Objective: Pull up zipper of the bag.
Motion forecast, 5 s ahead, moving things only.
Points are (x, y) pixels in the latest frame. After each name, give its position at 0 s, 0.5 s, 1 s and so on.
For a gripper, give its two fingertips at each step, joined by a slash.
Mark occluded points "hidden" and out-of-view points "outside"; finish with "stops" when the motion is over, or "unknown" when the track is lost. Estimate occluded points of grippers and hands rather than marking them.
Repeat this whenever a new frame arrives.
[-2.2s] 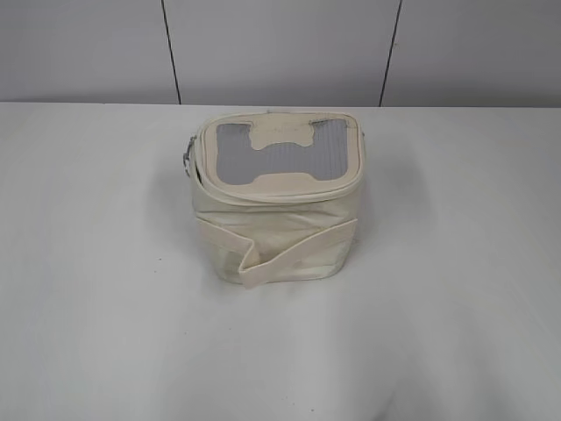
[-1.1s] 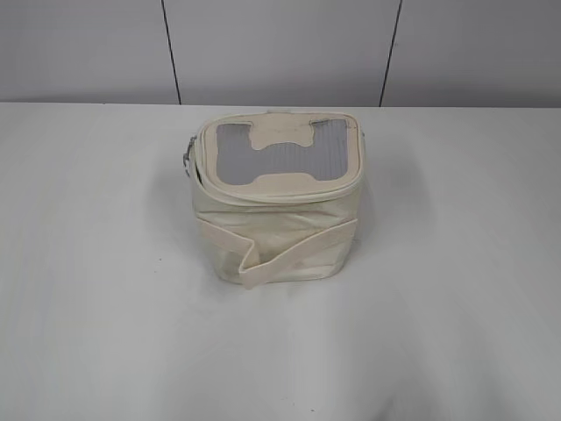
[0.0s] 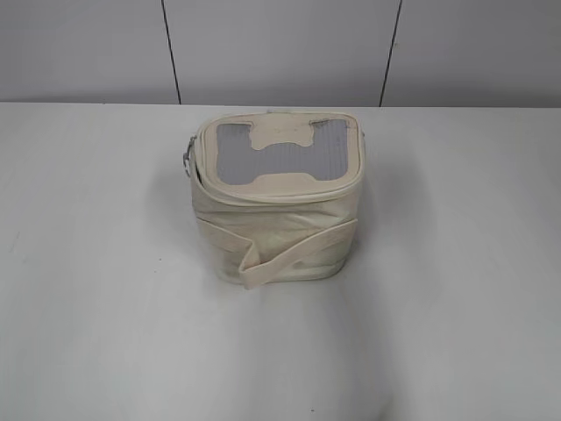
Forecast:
robot's left gripper: outside (18, 117)/(37, 108) (79, 131)/(102, 119) (93, 150)/(115, 138) (94, 139)/(116, 126) (97, 143)/(118, 130) (99, 150)/(121, 137) (105, 167)/(128, 154) (110, 164)/(141, 147) (114, 170)/(144, 153) (117, 167)/(146, 148)
robot's right gripper: outside (534, 27)/outside outside (251, 75)/(268, 51) (233, 116)/(249, 95) (234, 135)/(248, 114) (240, 134)/(246, 124) (243, 130)/(243, 130) (242, 105)/(242, 104) (247, 99)/(262, 87) (267, 80)/(283, 59)

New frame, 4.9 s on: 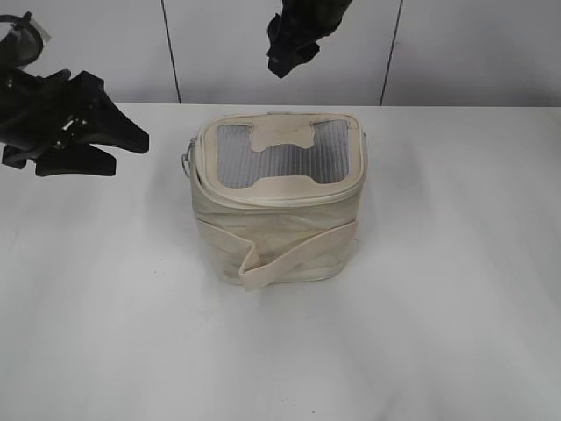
robot's left gripper: (116, 166)/(145, 148) (124, 176)/(152, 156) (124, 177)/(152, 157) (124, 177)/(152, 157) (123, 175)/(151, 156) (110, 171)/(140, 160) (129, 161)/(156, 169) (145, 158)/(167, 177) (149, 168)/(171, 186) (159, 163)/(179, 180) (175, 180)/(176, 182)
robot's right gripper: (275, 73)/(289, 54) (246, 88)/(267, 60) (244, 116)/(263, 91) (242, 137)/(258, 117) (244, 133)/(246, 131) (242, 126)/(244, 124) (241, 125)/(243, 123) (241, 125)/(242, 123) (240, 124)/(242, 122) stops

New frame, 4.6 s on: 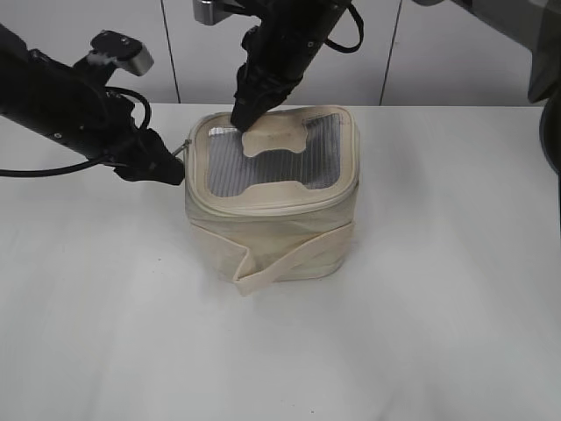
cream zippered bag: (272, 195) (271, 194) (270, 193) (272, 193) (275, 194) (278, 193) (280, 192) (282, 191) (282, 189) (277, 188) (274, 189)
robot's left gripper: (166, 166)/(182, 180) (174, 185)/(175, 186) (169, 202)/(169, 202) (192, 255)/(192, 255) (268, 261)/(268, 261) (302, 262)/(302, 262) (321, 247)/(321, 247) (344, 231)/(344, 231) (353, 208)/(353, 208) (367, 207)/(367, 207) (368, 212)/(368, 212)
robot's right gripper: (237, 121)/(239, 119) (237, 121)/(239, 119) (237, 119)/(239, 117) (238, 118)/(240, 116) (238, 118)/(240, 117) (240, 119)/(242, 117) (233, 119)/(235, 118) (231, 119)/(233, 117) (233, 119)/(235, 117) (222, 123)/(224, 121) (220, 123)/(222, 121)

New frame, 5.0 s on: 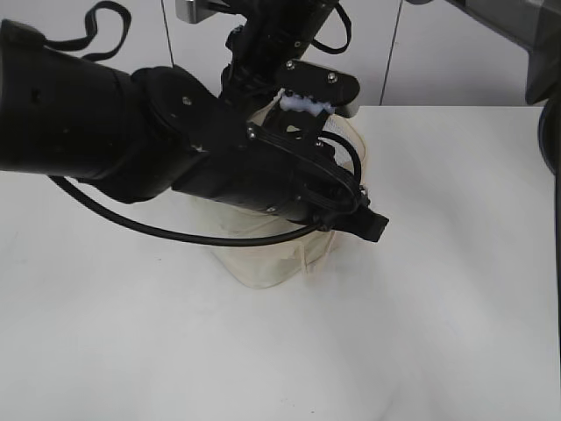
robot's left gripper: (367, 210)/(367, 210) (357, 206)/(384, 224) (223, 187)/(259, 213) (133, 107)/(173, 116) (162, 66)/(198, 75) (228, 72)/(256, 81) (262, 88)/(286, 96) (279, 107)/(301, 113) (291, 125)/(300, 127) (292, 123)/(295, 124) (294, 123)/(297, 124)
robot's right gripper: (220, 123)/(222, 121) (217, 122)/(219, 121) (188, 90)/(209, 78) (261, 55)/(289, 48) (329, 38)/(354, 38) (350, 43)/(376, 41) (358, 44)/(384, 41) (359, 45)/(385, 41) (356, 45)/(382, 42) (370, 54)/(393, 52) (393, 113)/(408, 110)

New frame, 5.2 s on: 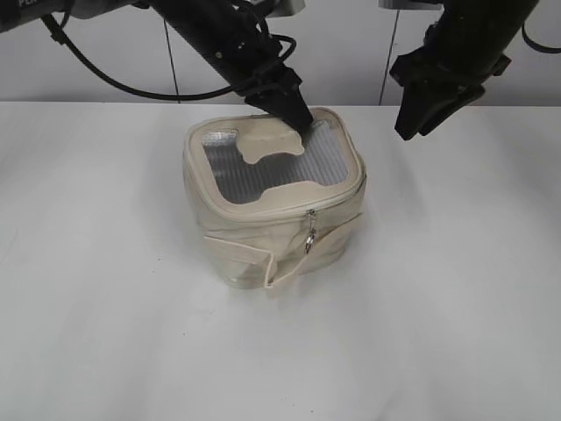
cream zippered bag: (273, 196) (268, 203) (264, 209) (265, 213) (272, 220) (282, 225) stops
robot's left gripper: (305, 125)/(307, 126) (298, 136)/(300, 137) (290, 140)/(292, 141) (295, 141)/(297, 142) (312, 145)/(313, 146) (335, 161)/(336, 162) stops
robot's right gripper: (403, 132)/(418, 129) (400, 125)/(415, 122) (380, 128)/(399, 126) (362, 146)/(380, 142) (417, 160)/(436, 154) (425, 188)/(444, 184) (420, 199)/(438, 192) (381, 203)/(401, 195) (375, 203)/(394, 194) (365, 206)/(383, 196) (364, 197)/(378, 189)

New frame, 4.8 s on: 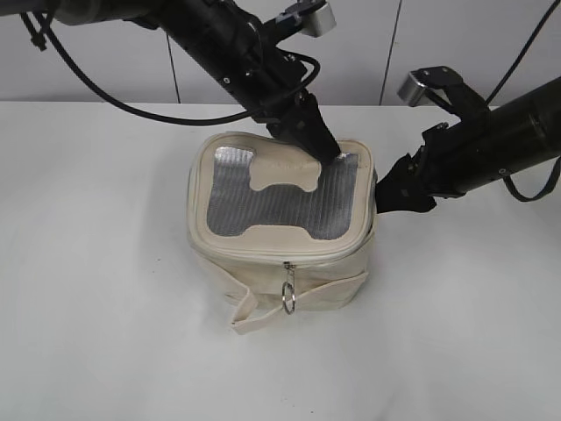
cream zippered bag: (280, 224) (282, 224) (283, 225) (285, 227) (287, 228) (289, 228) (296, 230) stops
robot's left gripper: (334, 157)/(335, 158) (335, 156)/(336, 158) (336, 156)/(337, 157) (339, 158)/(340, 159) (342, 161)/(343, 162) (345, 159)/(346, 160) (349, 154)/(350, 155) (348, 154)/(350, 155) stops
robot's right gripper: (364, 201)/(379, 192) (364, 197)/(371, 192) (371, 202)/(371, 201) (385, 214)/(385, 213) (396, 218)/(396, 218) (397, 229)/(397, 229) (416, 238)/(416, 238) (389, 271)/(389, 270) (320, 294)/(321, 294) (287, 290)/(287, 290) (267, 299)/(279, 286)

